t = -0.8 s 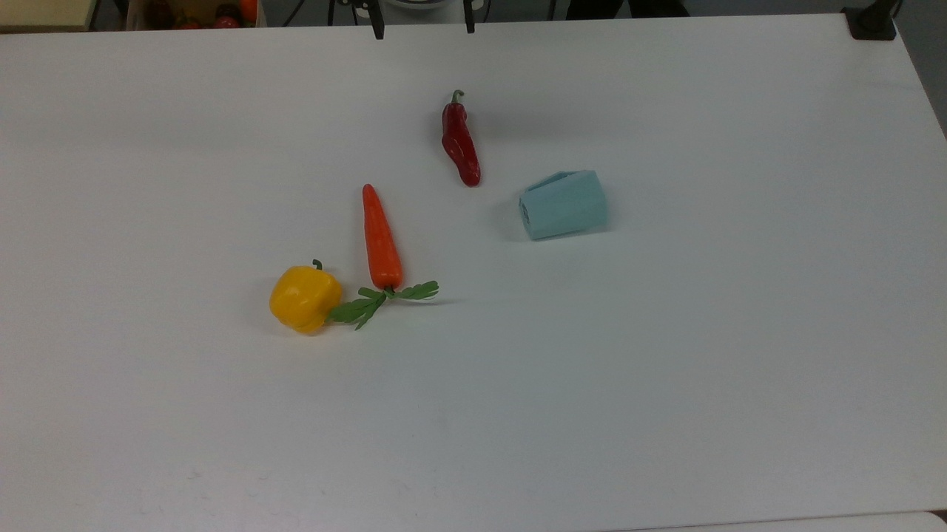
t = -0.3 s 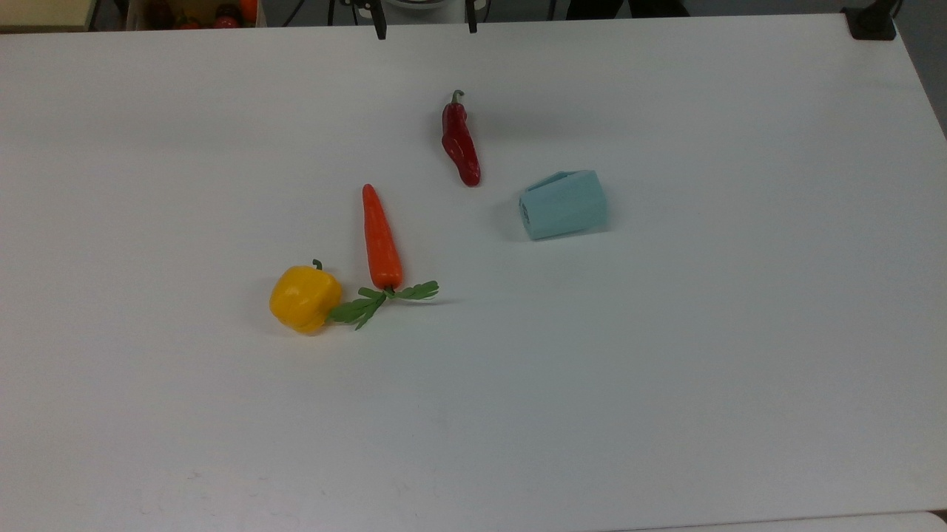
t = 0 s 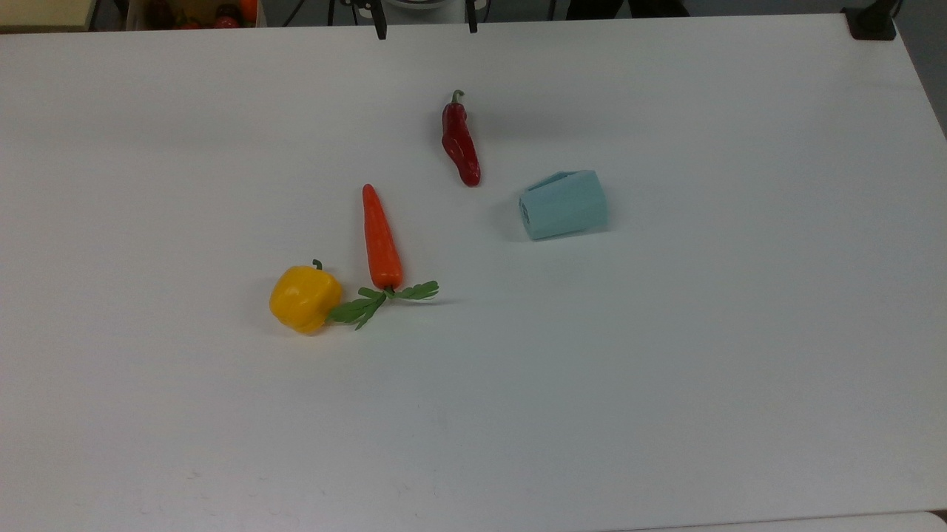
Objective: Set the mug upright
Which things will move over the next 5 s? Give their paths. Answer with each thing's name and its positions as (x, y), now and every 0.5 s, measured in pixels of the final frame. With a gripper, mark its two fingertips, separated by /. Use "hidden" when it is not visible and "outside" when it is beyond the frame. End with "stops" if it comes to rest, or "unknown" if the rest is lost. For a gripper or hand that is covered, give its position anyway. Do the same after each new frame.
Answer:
light blue mug: (564, 205) (564, 205) (564, 205) (564, 205) (564, 205) (564, 205) (564, 205) (564, 205) (553, 207) (536, 208) (538, 199)
gripper: (385, 35)/(467, 29) (385, 35)/(467, 29) (386, 35)/(467, 29) (420, 30)/(502, 27) (511, 19)/(590, 30) (559, 83)/(623, 90) (580, 133)/(633, 136) (570, 177)/(618, 186) (537, 196)/(583, 209) (517, 197)/(542, 206) (515, 191)/(521, 193)

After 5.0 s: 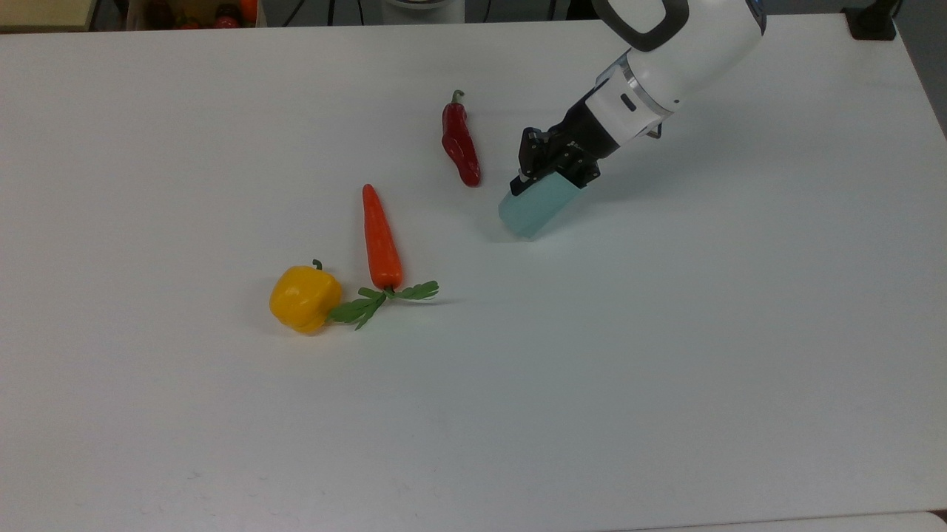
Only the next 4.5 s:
light blue mug: (539, 199) (524, 177) (477, 151) (373, 136) (305, 150) (286, 171) stops
gripper: (515, 191)/(521, 193) (498, 169)/(504, 171) (443, 151)/(450, 150) (334, 142)/(340, 141) (277, 165)/(283, 164) (263, 184)/(270, 183) (240, 186)/(290, 180) (231, 124)/(307, 128) (301, 6)/(384, 20) outside

